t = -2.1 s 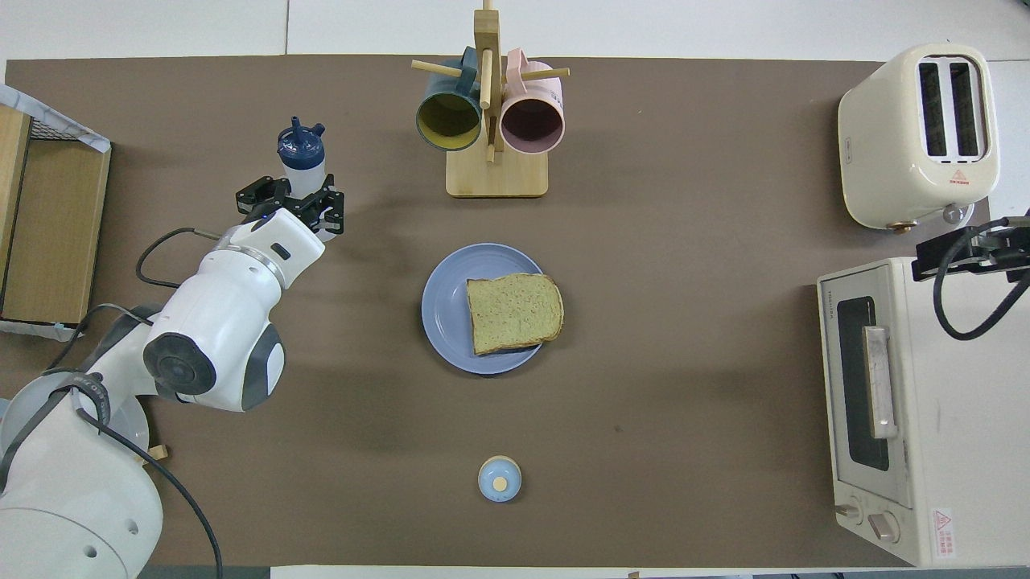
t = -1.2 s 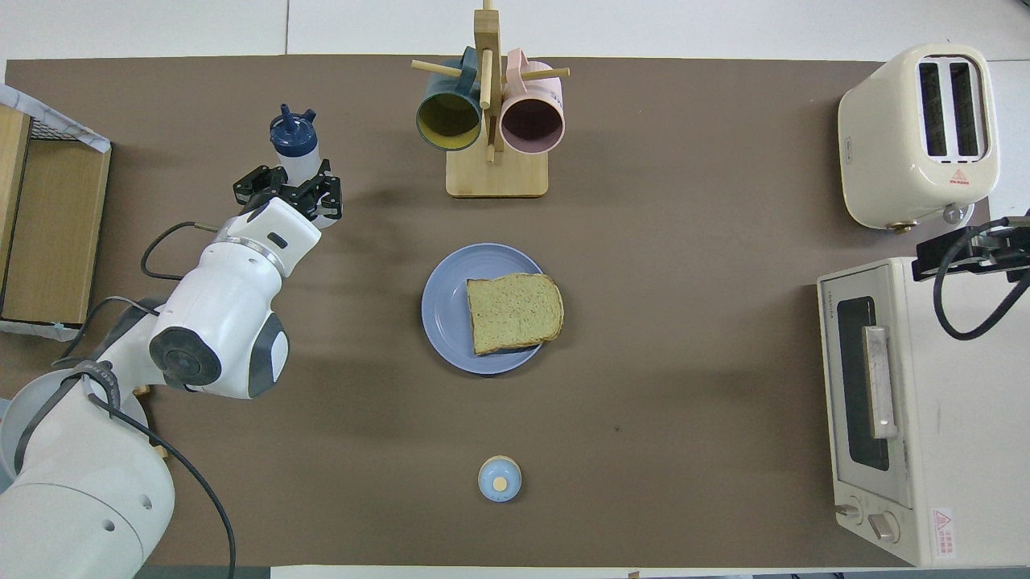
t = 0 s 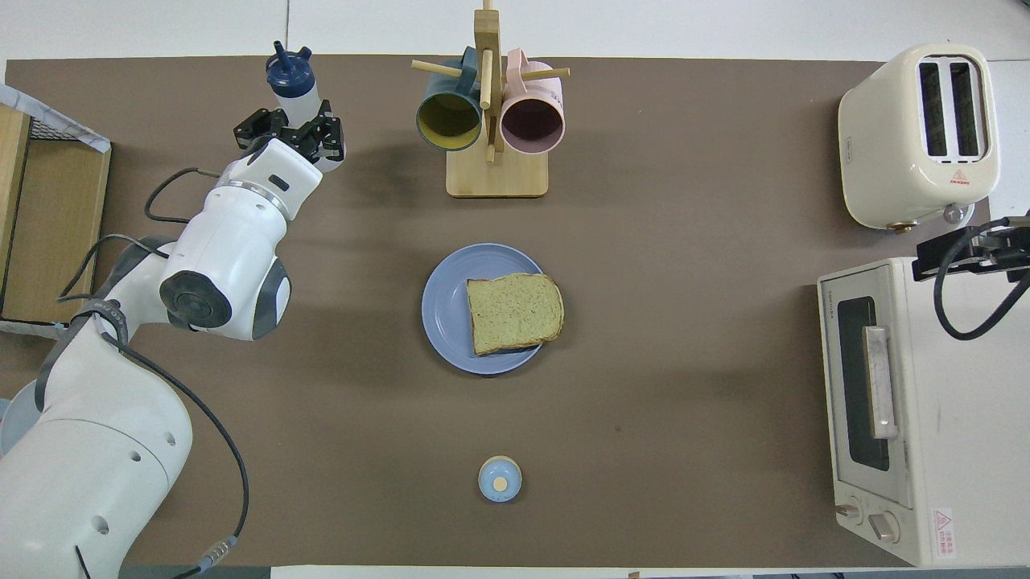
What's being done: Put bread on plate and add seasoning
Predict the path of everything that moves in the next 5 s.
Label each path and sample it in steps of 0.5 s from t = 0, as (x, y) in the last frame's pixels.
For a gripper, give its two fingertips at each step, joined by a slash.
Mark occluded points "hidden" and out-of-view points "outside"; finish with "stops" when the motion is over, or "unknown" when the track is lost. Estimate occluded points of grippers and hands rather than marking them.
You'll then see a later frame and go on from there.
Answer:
seasoning bottle with dark blue cap: (306, 111) (324, 120) (333, 124) (330, 127) (328, 128) (325, 130) (322, 134) (314, 143) (310, 146) stops
robot's left gripper: (324, 101)/(297, 98) (340, 112)/(315, 107) (349, 115)/(324, 109) (345, 119)/(320, 113) (342, 120)/(317, 113) (339, 120)/(317, 115) (339, 128)/(311, 121) (339, 134)/(304, 126) (338, 146)/(292, 136) (342, 149)/(286, 137) (339, 152)/(283, 140)

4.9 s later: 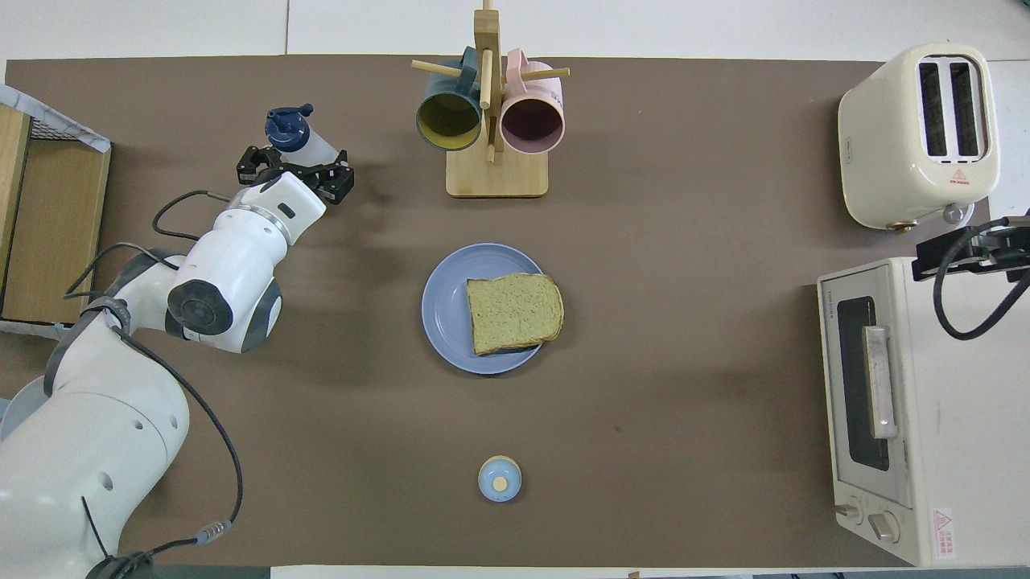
robot's left gripper: (340, 151)/(283, 139) (335, 161)/(278, 150) (328, 182)/(270, 171) (315, 203)/(254, 193) (308, 207)/(244, 196) (290, 216)/(219, 206) (284, 213)/(209, 202) (278, 204)/(198, 196) (248, 219)/(164, 208) (196, 276)/(110, 266) (119, 323)/(35, 326)

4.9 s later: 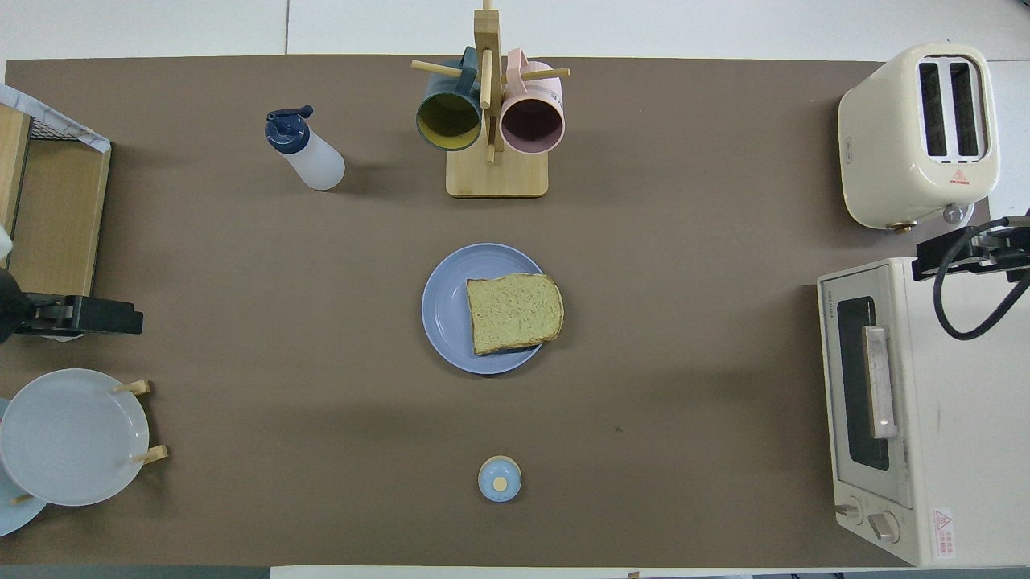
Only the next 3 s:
robot's left gripper: (130, 321)/(46, 322) (75, 324)/outside (73, 287)/outside (103, 276)/(10, 281) (121, 263)/(34, 267) stops

